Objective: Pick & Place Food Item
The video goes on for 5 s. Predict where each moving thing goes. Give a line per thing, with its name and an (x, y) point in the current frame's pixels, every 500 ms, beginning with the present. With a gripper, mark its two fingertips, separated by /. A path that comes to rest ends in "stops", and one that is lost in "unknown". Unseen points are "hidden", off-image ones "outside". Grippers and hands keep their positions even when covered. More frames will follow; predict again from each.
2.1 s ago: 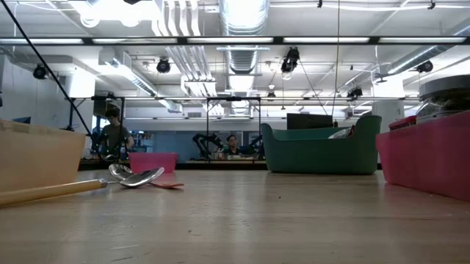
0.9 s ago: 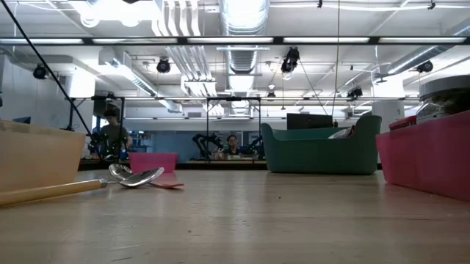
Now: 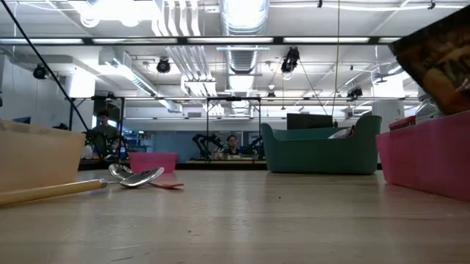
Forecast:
brown taco seasoning packet: (442, 65) (439, 88) (441, 94) (452, 97) (451, 98) (452, 98) (460, 89) stops
robot's left gripper: outside outside outside outside outside outside outside outside outside (178, 0)/outside (136, 46)/(139, 8)

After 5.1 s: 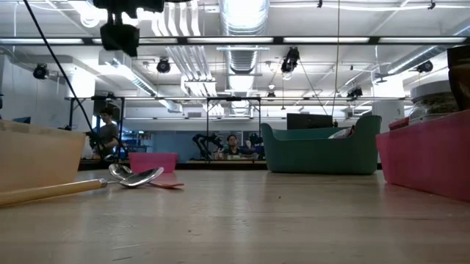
large wooden-handled spoon: (79, 187) (79, 187) (79, 187) (79, 187) (79, 187) (80, 187) (84, 185) (96, 169) (96, 134) (75, 26) (15, 88)
robot's left gripper: (134, 54)/(135, 17) (114, 74)/(119, 39) (114, 122)/(132, 99) (105, 167)/(126, 162) (108, 176)/(127, 176) (107, 190)/(119, 189) (111, 192)/(112, 192) (134, 172)/(134, 172) (138, 141)/(138, 141) (112, 37)/(112, 37) outside

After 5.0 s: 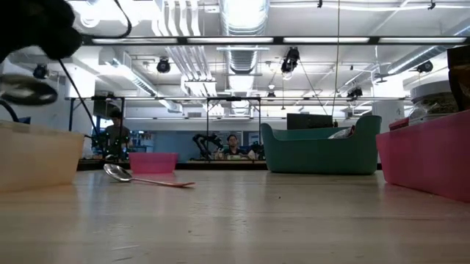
robot's left gripper: outside outside outside outside outside (11, 105)/(32, 96) (141, 106)/(137, 98) (144, 161)/(130, 161) (153, 170)/(136, 171) (150, 181)/(132, 184) (138, 185)/(137, 185)

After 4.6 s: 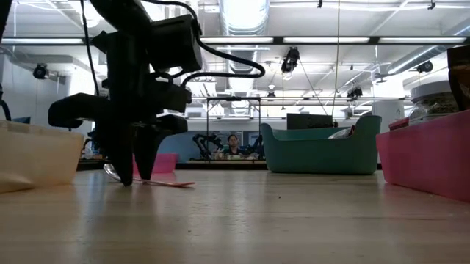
metal spoon: (145, 179) (138, 180) (138, 154) (125, 95) (72, 72) (13, 90) hidden hidden hidden hidden hidden
robot's left gripper: (148, 183)/(131, 185) (138, 185)/(138, 185) (145, 162)/(145, 162) (129, 100)/(129, 100) (78, 61)/(78, 61) outside outside outside outside outside outside

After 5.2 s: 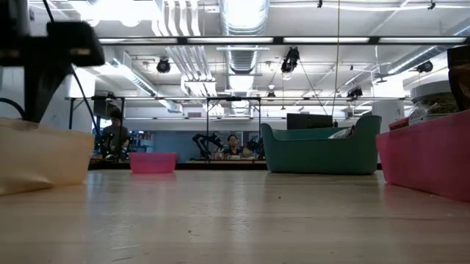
robot's left gripper: (34, 131)/outside (62, 27)/outside outside outside outside (120, 25)/outside (117, 43)/(107, 19) (116, 59)/(102, 35) (114, 69)/(96, 46) (114, 72)/(95, 53) (116, 88)/(98, 71)
robot's right gripper: outside outside outside outside outside outside outside outside outside outside outside/(440, 12)

